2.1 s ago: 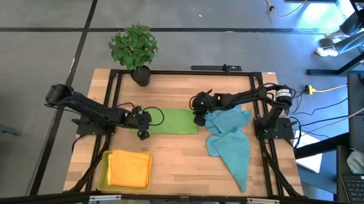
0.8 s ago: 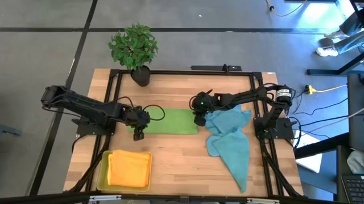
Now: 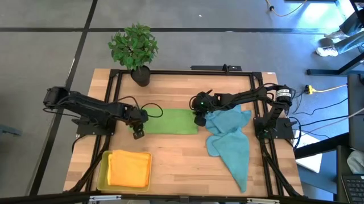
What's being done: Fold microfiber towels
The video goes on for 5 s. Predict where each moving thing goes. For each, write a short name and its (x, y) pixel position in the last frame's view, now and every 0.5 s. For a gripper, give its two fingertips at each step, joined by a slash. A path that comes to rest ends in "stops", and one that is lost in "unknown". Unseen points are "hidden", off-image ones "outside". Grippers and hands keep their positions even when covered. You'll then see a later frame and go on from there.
green microfiber towel: (164, 121) (166, 121) (166, 120) (169, 120) (170, 124) stops
robot's left gripper: (143, 127)/(143, 127) (145, 123)/(145, 123) (147, 118)/(147, 118) (150, 108)/(150, 109) (157, 115)/(158, 116) (161, 126)/(161, 127) (168, 132)/(168, 135) (170, 133)/(169, 138) (176, 140)/(173, 147) (180, 151)/(176, 158) (181, 151)/(178, 158)
robot's right gripper: (193, 114)/(193, 111) (194, 116)/(195, 113) (195, 122)/(195, 119) (196, 128)/(197, 125) (196, 138)/(196, 135) (192, 143)/(192, 140) (191, 143)/(191, 140) stops

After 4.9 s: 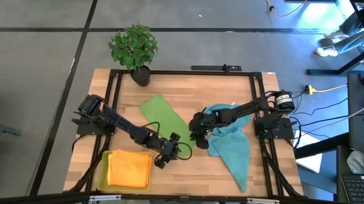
green microfiber towel: (170, 126) (170, 126) (170, 126) (169, 126) (166, 124) (163, 122) stops
robot's left gripper: (181, 152)/(177, 158) (181, 150)/(177, 157) (181, 151)/(178, 155) (179, 154)/(179, 155) (172, 152)/(172, 152) (164, 140)/(164, 140) (163, 140)/(163, 140) (162, 140)/(162, 140) (163, 139)/(163, 139) stops
robot's right gripper: (190, 141)/(190, 138) (190, 141)/(190, 138) (190, 141)/(190, 138) (191, 140)/(190, 136) (190, 146)/(189, 142) (189, 145)/(188, 139) (179, 148)/(177, 137) (177, 146)/(175, 137) (179, 154)/(177, 144) stops

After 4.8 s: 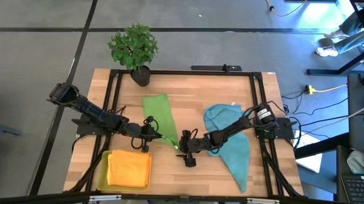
green microfiber towel: (161, 121) (161, 121) (161, 121) (161, 116) (168, 106) (179, 96) (184, 102) (185, 108) stops
robot's left gripper: (163, 137)/(163, 137) (162, 138)/(162, 138) (159, 144)/(159, 144) (163, 131)/(163, 131) (169, 105)/(169, 105) (167, 80)/(167, 80) (162, 95)/(162, 95) (167, 124)/(166, 125) (181, 120)/(181, 126) (187, 121)/(188, 126) (187, 113)/(188, 118)
robot's right gripper: (176, 156)/(175, 145) (177, 151)/(177, 146) (176, 149)/(176, 147) (178, 131)/(178, 131) (185, 100)/(185, 100) (195, 78)/(195, 78) (190, 94)/(190, 94) (184, 103)/(184, 103) (184, 97)/(184, 97) stops

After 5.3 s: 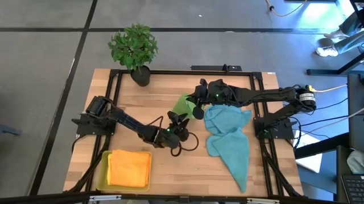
green microfiber towel: (184, 108) (184, 107) (183, 107) (183, 111) (181, 120) (177, 133) (178, 134) (179, 129) (179, 125) (180, 122) (179, 122)
robot's left gripper: (187, 114)/(189, 119) (184, 108)/(186, 112) (182, 113)/(182, 113) (172, 119)/(172, 119) (163, 136)/(163, 136) (157, 154)/(157, 154) (163, 147)/(163, 147) (166, 143)/(164, 149) (173, 141)/(171, 148) stops
robot's right gripper: (184, 98)/(184, 98) (184, 98)/(184, 98) (185, 99)/(185, 99) (185, 106)/(185, 106) (188, 134)/(188, 134) (187, 161)/(187, 161) (182, 142)/(182, 142) (179, 130)/(179, 130) (182, 118)/(182, 118) (186, 114)/(186, 114) (188, 117)/(188, 117)

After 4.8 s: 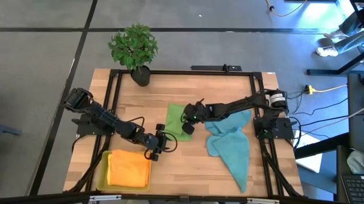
robot's left gripper: (171, 141)/(170, 148) (171, 141)/(170, 148) (171, 141)/(170, 148) (173, 126)/(173, 132) (179, 122)/(179, 128) (181, 119)/(180, 125) (181, 119)/(180, 125) (181, 118)/(180, 124) (181, 120)/(181, 123) (177, 108)/(177, 108) (171, 102)/(171, 103)
robot's right gripper: (184, 118)/(184, 118) (190, 112)/(190, 112) (187, 111)/(189, 109) (186, 112)/(190, 107) (187, 111)/(191, 106) (187, 114)/(190, 109) (190, 127)/(191, 124) (188, 132)/(188, 132) stops

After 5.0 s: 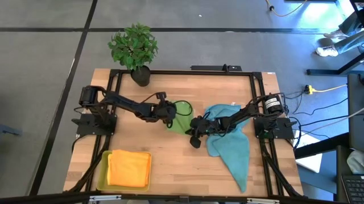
robot's left gripper: (171, 102)/(171, 103) (169, 99)/(170, 104) (172, 123)/(172, 128) (173, 129)/(173, 135) (169, 127)/(169, 132) (169, 130)/(168, 136) (172, 134)/(171, 139) (172, 133)/(172, 138) stops
robot's right gripper: (186, 134)/(187, 134) (186, 134)/(186, 134) (185, 133)/(185, 132) (180, 129)/(180, 128) (179, 128)/(179, 127) (186, 127)/(186, 125) (186, 127)/(187, 126) (184, 125)/(184, 124) (184, 117)/(184, 116) (186, 108)/(187, 107) (192, 106)/(193, 106)

